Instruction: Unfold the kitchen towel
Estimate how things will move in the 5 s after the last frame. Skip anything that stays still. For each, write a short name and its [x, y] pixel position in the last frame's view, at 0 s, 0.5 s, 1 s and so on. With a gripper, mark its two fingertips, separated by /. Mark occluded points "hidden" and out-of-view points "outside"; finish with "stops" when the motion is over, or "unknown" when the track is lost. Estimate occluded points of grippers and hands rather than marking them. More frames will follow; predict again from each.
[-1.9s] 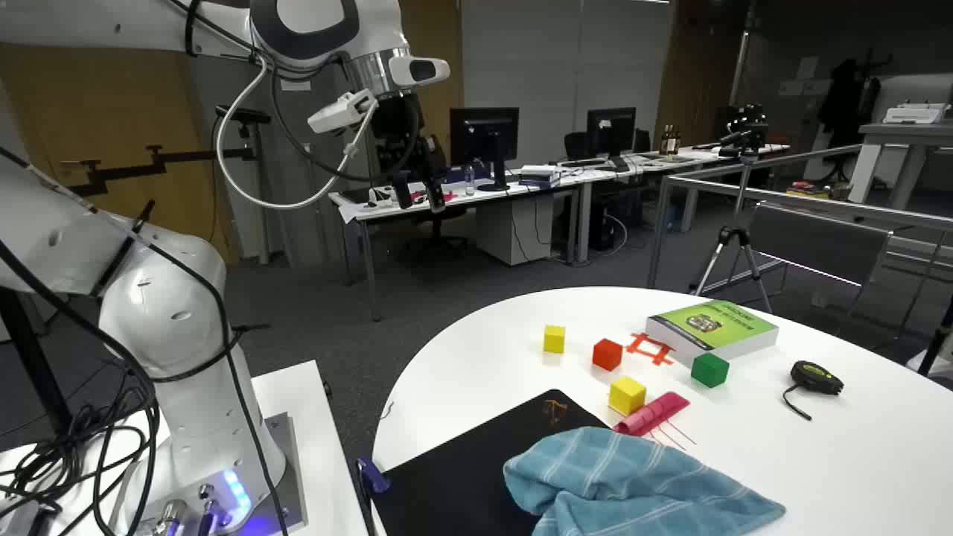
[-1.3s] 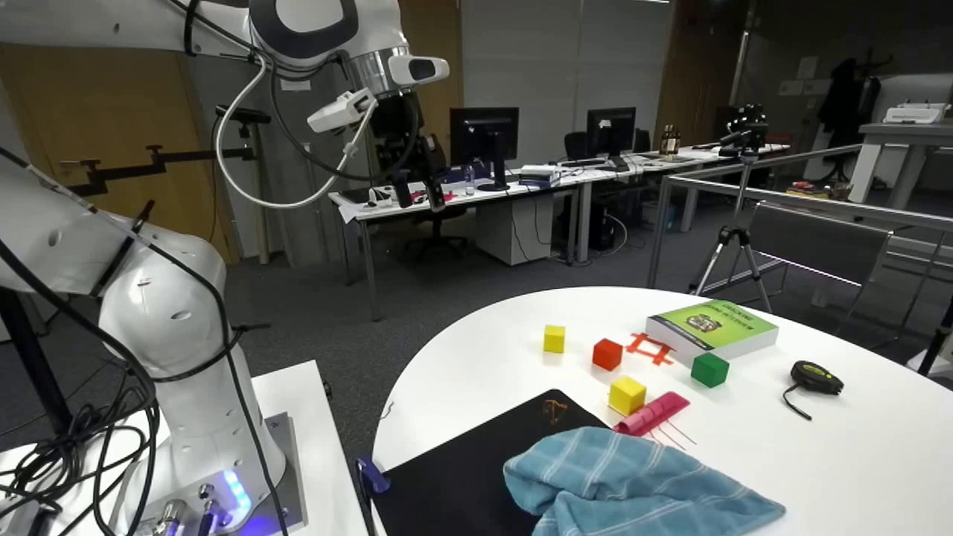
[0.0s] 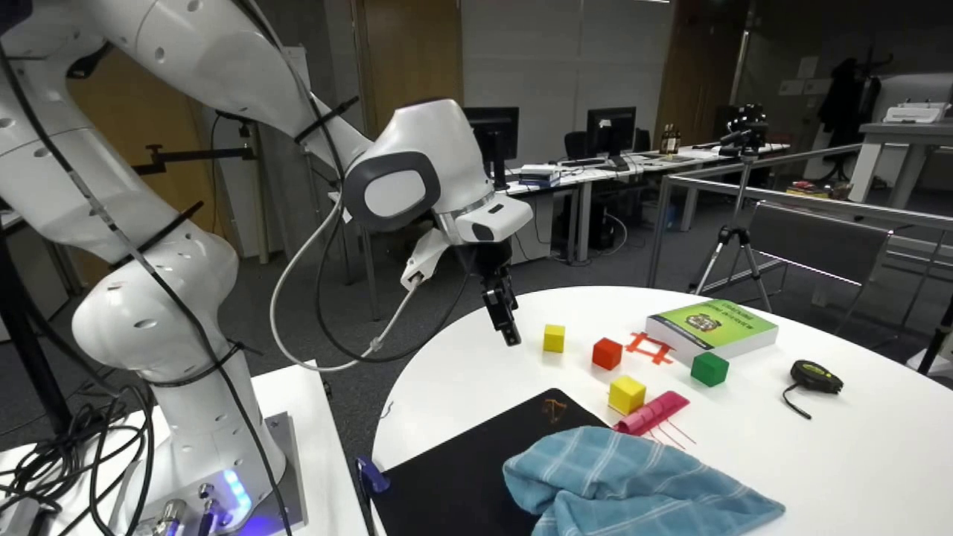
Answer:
blue striped kitchen towel: [628, 491] [628, 491] [628, 491] [628, 491] [628, 491] [628, 491] [628, 491] [626, 488] [602, 470] [575, 450] [549, 409]
gripper: [518, 343]/[514, 311] [517, 346]/[517, 313] [511, 369]/[530, 331] [524, 432]/[559, 392] [492, 449]/[537, 422] [492, 456]/[522, 428] [521, 470]/[536, 436] [533, 464]/[539, 444] [528, 403]/[529, 402] [513, 386]/[513, 385] [533, 311]/[533, 310]

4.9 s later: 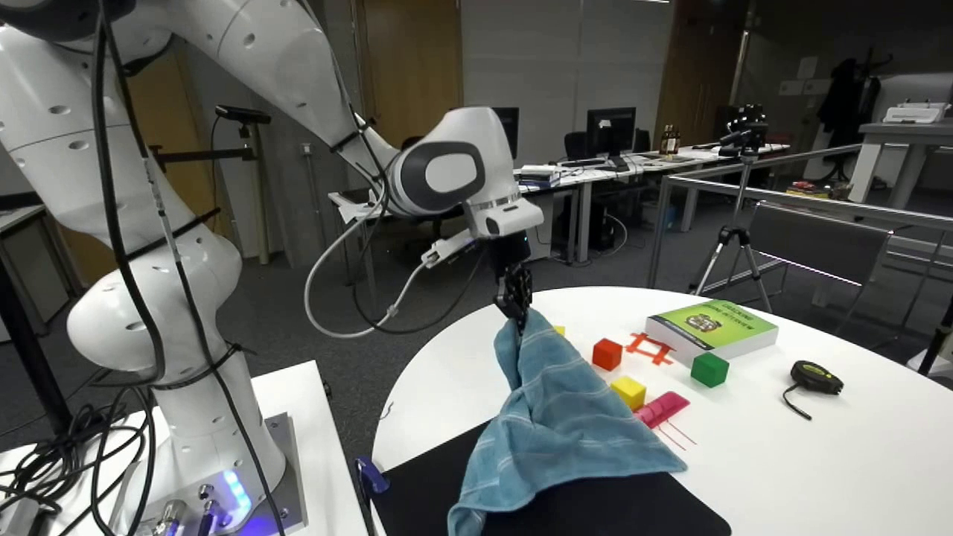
blue striped kitchen towel: [554, 424] [534, 369] [570, 327] [662, 362] [761, 409] [785, 451] [726, 460] [662, 467] [588, 469] [542, 493] [530, 503]
gripper: [529, 338]/[529, 337] [528, 259]/[529, 258] [567, 225]/[568, 224] [656, 208]/[657, 208] [767, 255]/[766, 255] [796, 320]/[794, 319] [759, 331]/[757, 330] [667, 357]/[665, 356] [557, 373]/[557, 372] [497, 373]/[497, 365] [488, 375]/[494, 357]

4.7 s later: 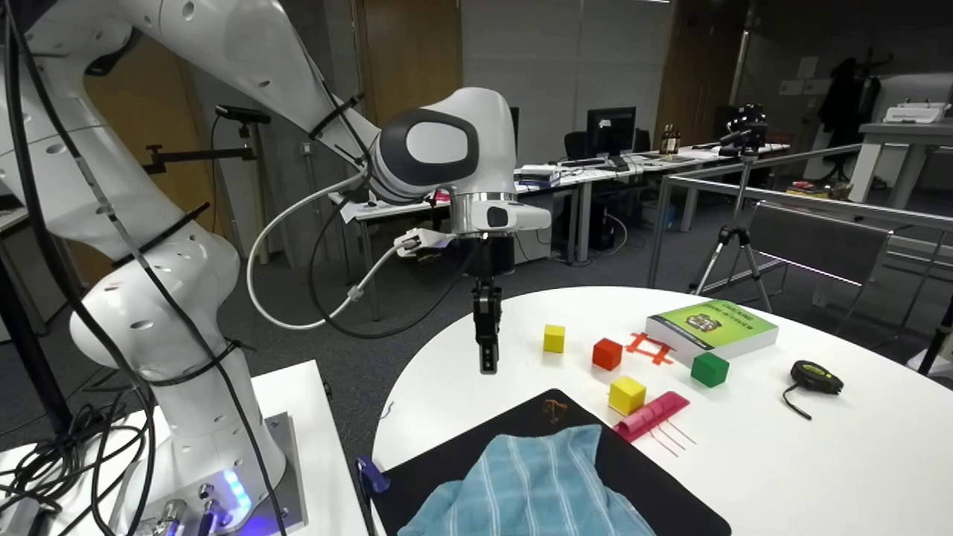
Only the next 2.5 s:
gripper: [492, 374]/[494, 363] [484, 375]/[495, 354] [462, 357]/[484, 334] [452, 328]/[473, 300] [453, 311]/[472, 275] [454, 311]/[471, 273]

